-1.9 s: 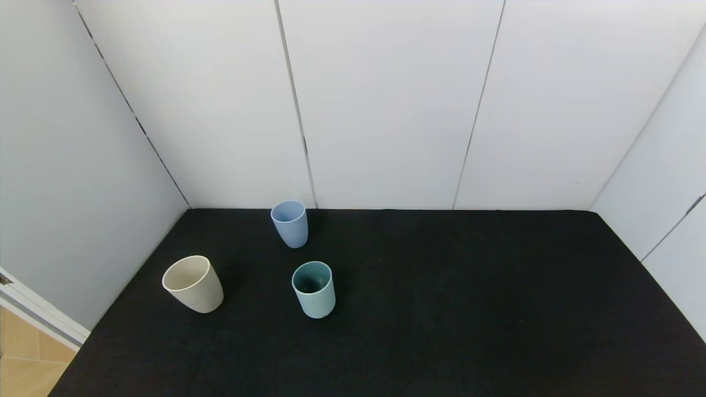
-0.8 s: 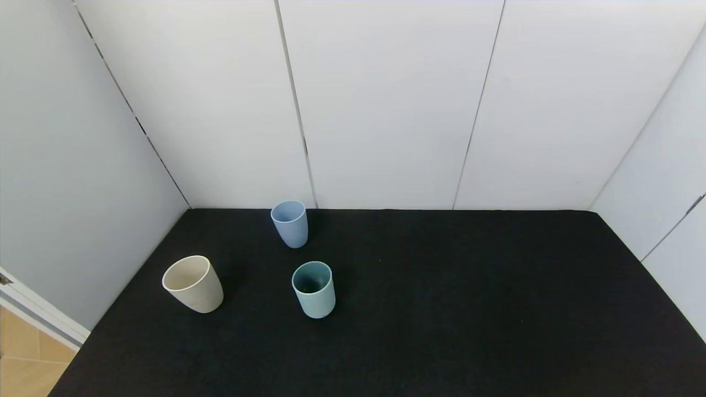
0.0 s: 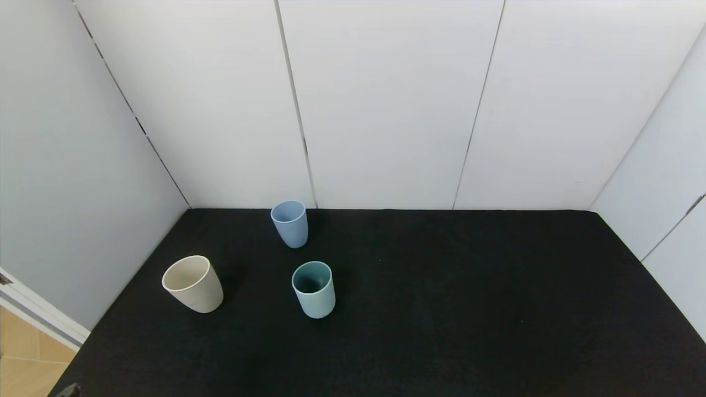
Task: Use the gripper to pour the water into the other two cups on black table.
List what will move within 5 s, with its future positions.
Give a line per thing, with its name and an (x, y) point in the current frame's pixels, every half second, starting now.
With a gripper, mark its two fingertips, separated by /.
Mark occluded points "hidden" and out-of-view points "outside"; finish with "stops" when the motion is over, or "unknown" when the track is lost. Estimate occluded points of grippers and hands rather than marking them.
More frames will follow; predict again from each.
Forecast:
robot's left gripper: outside/(69, 387) (51, 311)/(134, 315) (87, 331)/(159, 328) (119, 349)/(183, 346) (133, 334)/(193, 330) (147, 319)/(203, 315) (159, 301)/(210, 297) (161, 288)/(211, 283) (158, 282)/(209, 278) (165, 282)/(202, 279) (167, 283)/(204, 280)

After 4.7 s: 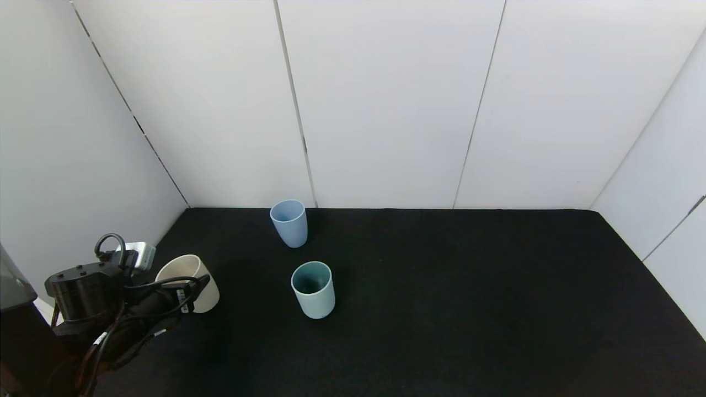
cream cup: (189, 283) (199, 269) (209, 254) (223, 255) (237, 259) (249, 261) (257, 263) (268, 263) (271, 260) stops
robot's left gripper: (166, 282)/(202, 279) (172, 281)/(208, 279) (183, 248)/(220, 250) (200, 230)/(237, 243) (219, 237)/(253, 261) (230, 248)/(260, 277) (237, 251)/(265, 281) (251, 252)/(275, 284) (259, 247)/(280, 280) (257, 242)/(276, 276) (259, 236)/(276, 272)

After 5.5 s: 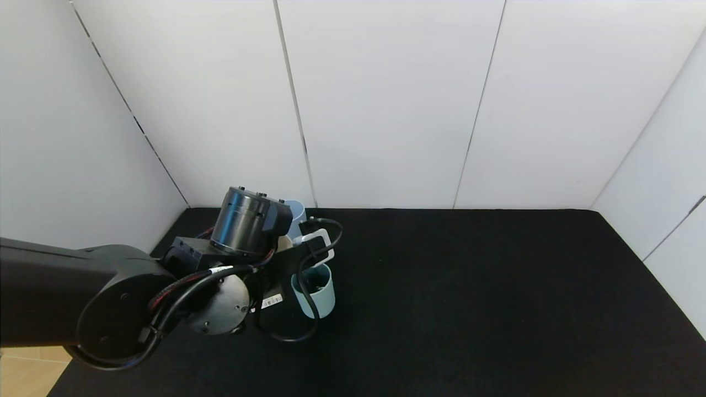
cream cup: (276, 257) (278, 257) (279, 258) (278, 258) (274, 259) (268, 250) (261, 233) (253, 216) (257, 210) (261, 204) (264, 199)
robot's left gripper: (257, 236)/(271, 273) (257, 235)/(270, 273) (258, 234)/(271, 273) (258, 233)/(271, 272) (262, 239)/(280, 277) (245, 238)/(270, 271) (217, 209)/(246, 237) (230, 202)/(255, 229) (239, 197)/(260, 224) (243, 191)/(261, 218) (244, 184)/(259, 212)

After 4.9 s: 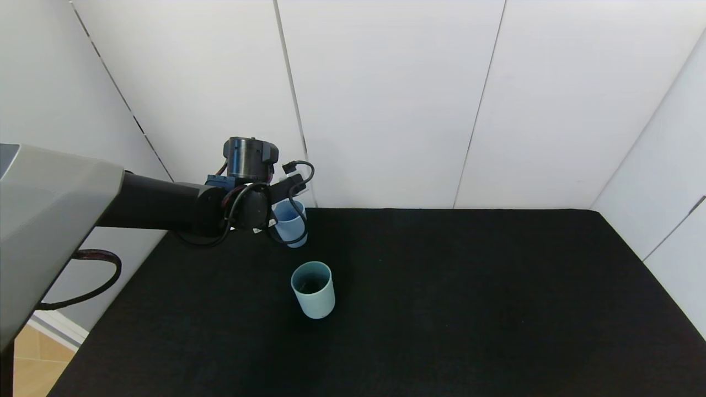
cream cup: (264, 200) (266, 197) (269, 196) (269, 193) (258, 206) (241, 225) (231, 241) (231, 248) (236, 255) (242, 264) (248, 273)
robot's left gripper: (243, 184)/(259, 213) (245, 181)/(258, 210) (247, 179)/(257, 209) (248, 177)/(259, 207) (242, 188)/(262, 214) (219, 208)/(253, 225) (206, 232)/(247, 235) (206, 234)/(247, 235) (211, 250)/(250, 250) (226, 265)/(262, 264) (227, 270)/(262, 270)

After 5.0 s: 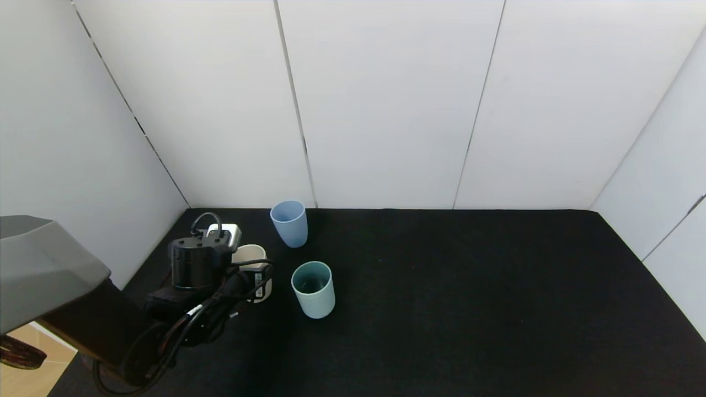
robot's left gripper: (227, 270)/(262, 270) (223, 268)/(266, 267) (215, 260)/(264, 260) (200, 246)/(255, 246) (158, 247)/(224, 248) (89, 293)/(172, 297) outside/(90, 370) outside outside outside outside

